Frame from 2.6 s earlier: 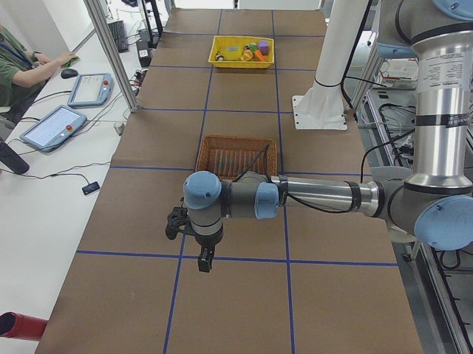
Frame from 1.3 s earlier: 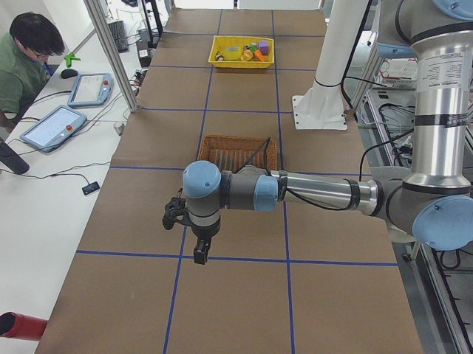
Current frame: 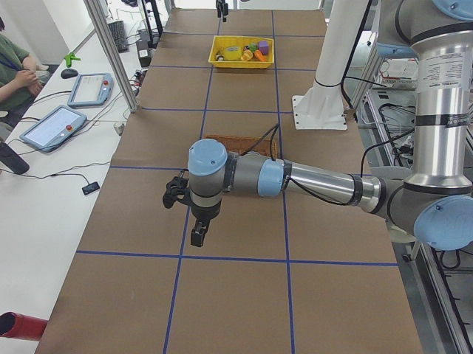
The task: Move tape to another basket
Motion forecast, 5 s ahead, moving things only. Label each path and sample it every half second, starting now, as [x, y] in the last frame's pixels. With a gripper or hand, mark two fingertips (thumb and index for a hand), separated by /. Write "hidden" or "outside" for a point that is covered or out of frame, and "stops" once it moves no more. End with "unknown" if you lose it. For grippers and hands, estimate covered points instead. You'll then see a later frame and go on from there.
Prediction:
yellow tape roll: [232, 53] [232, 53] [232, 53] [232, 53] [232, 53] [230, 48] [226, 40] [222, 33] [220, 40] [220, 51] [229, 45]
hand on the right: [35, 72]/[38, 76] [37, 70]/[40, 74] [40, 69]/[44, 74] [42, 69]/[47, 73] stops
hand on the left: [33, 72]/[37, 76] [35, 70]/[40, 74] [38, 70]/[43, 74] [41, 70]/[46, 74] [42, 72]/[47, 76] stops
robot's left gripper: [200, 243]/[210, 218] [200, 243]/[210, 219] [200, 243]/[210, 218] [200, 244]/[210, 219] [200, 244]/[210, 219] [200, 244]/[210, 219] [199, 242]/[210, 217] [188, 230]/[200, 206] [183, 197]/[189, 174] [185, 158]/[185, 135] [196, 121]/[195, 98]
robot's right gripper: [224, 23]/[219, 19] [230, 38]/[224, 34] [230, 45]/[225, 41] [232, 48]/[227, 44] [234, 51]/[230, 47] [233, 52]/[231, 50] [228, 44]/[227, 44] [222, 33]/[221, 33] [216, 32]/[216, 32] [220, 51]/[220, 51] [230, 50]/[230, 52]

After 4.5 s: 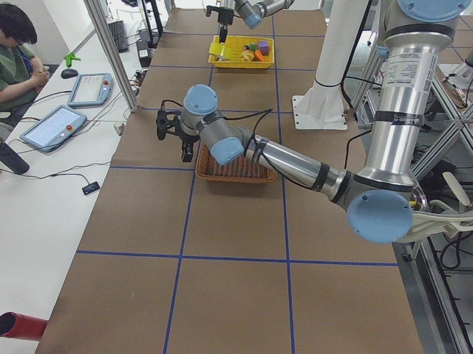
yellow tape roll: [220, 51] [229, 45] [238, 40] [245, 39] [249, 40] [251, 42] [253, 44] [255, 47] stops
hand on the right: [44, 72]/[49, 74] [44, 72]/[49, 74] [44, 72]/[49, 74] [42, 73]/[47, 76] [39, 73]/[44, 77] [38, 70]/[43, 74] [41, 60]/[47, 64] [45, 51]/[51, 54] [53, 53]/[59, 54] [61, 55]/[67, 53] [67, 56]/[73, 53]
hand on the left: [44, 72]/[48, 75] [44, 72]/[48, 75] [44, 72]/[48, 75] [42, 74]/[46, 78] [39, 76]/[44, 80] [36, 80]/[42, 85] [34, 88]/[39, 92] [33, 95]/[36, 99] stops
robot's left gripper: [185, 159]/[185, 136] [195, 122]/[195, 99] [205, 87]/[205, 63] [219, 61]/[218, 38] [231, 52]/[229, 31] [241, 51]/[238, 31] [246, 51]/[243, 32] [248, 50]/[245, 33] [249, 49]/[246, 34] [251, 45]/[249, 37] [254, 41]/[253, 37]
robot's right gripper: [220, 50]/[219, 51] [229, 50]/[229, 52] [237, 45]/[237, 48] [244, 46]/[244, 49] [246, 46]/[246, 50] [249, 48]/[249, 52] [251, 50]/[251, 54] [253, 53]/[253, 56] [254, 54]/[254, 58] [253, 52]/[253, 58] [253, 46]/[253, 61]

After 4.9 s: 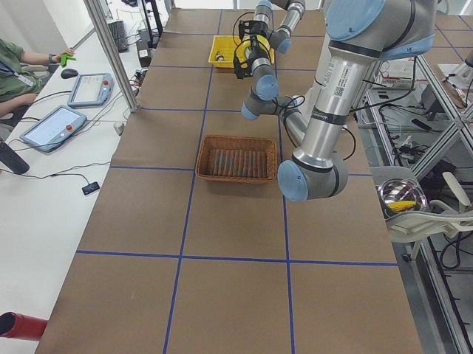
yellow tape roll: [256, 49] [244, 58] [233, 74] [224, 93] [216, 110] [212, 118] [212, 126] [219, 133] [224, 140] [228, 148] [232, 156]
reacher stick with green handle: [86, 38] [85, 38] [83, 37] [80, 37] [74, 40] [58, 52] [43, 49] [31, 32] [27, 33] [24, 40] [22, 46]
hand on the right: [68, 56]/[74, 53] [64, 55]/[70, 51] [61, 55]/[67, 50] [58, 56]/[64, 52] [56, 58]/[62, 54] [57, 61]/[63, 57] [57, 62]/[63, 59] [56, 62]/[62, 60] stops
robot's left gripper: [253, 41]/[252, 37] [247, 46]/[246, 41] [229, 70]/[228, 65] [223, 91]/[222, 86] [220, 101]/[219, 95] [214, 109]/[214, 104] [213, 117]/[214, 112] [219, 125]/[220, 121] [228, 136]/[229, 132] [230, 141]/[230, 137] [225, 148]/[229, 136]
robot's right gripper: [253, 46]/[253, 61] [247, 47]/[245, 59] [231, 42]/[229, 49] [223, 35]/[224, 39] [216, 33]/[217, 35] [205, 25]/[203, 22] [207, 16]/[203, 10] [216, 12]/[211, 5] [225, 13]/[221, 6] [226, 15]/[223, 8] [227, 17]/[223, 11]

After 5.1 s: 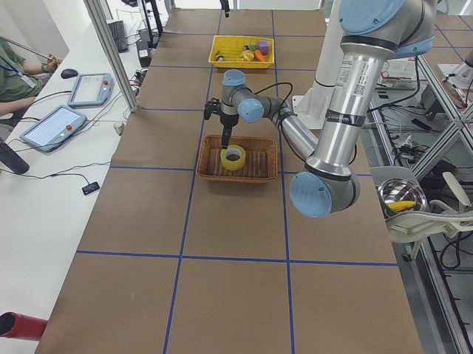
reacher stick with green handle: [22, 47] [21, 49] [20, 51] [19, 52] [19, 53] [18, 54] stops
hand on the right: [54, 63]/[59, 60] [54, 63]/[59, 60] [54, 64]/[59, 61] [53, 64]/[58, 62] [52, 65]/[57, 63] [52, 66]/[57, 65] [49, 70]/[54, 70] [46, 73]/[51, 74] [46, 72]/[51, 74] [43, 72]/[48, 75] [38, 72]/[43, 77]
robot's left gripper: [225, 149]/[229, 135] [217, 156]/[224, 141] [210, 196]/[218, 177] [206, 224]/[212, 202] [204, 226]/[211, 203] [208, 242]/[212, 218] [209, 245]/[213, 220] [209, 245]/[213, 221] [209, 246]/[213, 222] [202, 250]/[207, 226] [196, 247]/[202, 223]
robot's right gripper: [227, 18]/[223, 11] [228, 17]/[224, 10] [229, 14]/[226, 7] [231, 12]/[228, 6] [232, 11]/[230, 5] [232, 9]/[230, 4] [232, 9]/[230, 4] [231, 9]/[229, 3] [231, 9]/[230, 4] [229, 15]/[227, 10] [227, 19]/[224, 15]

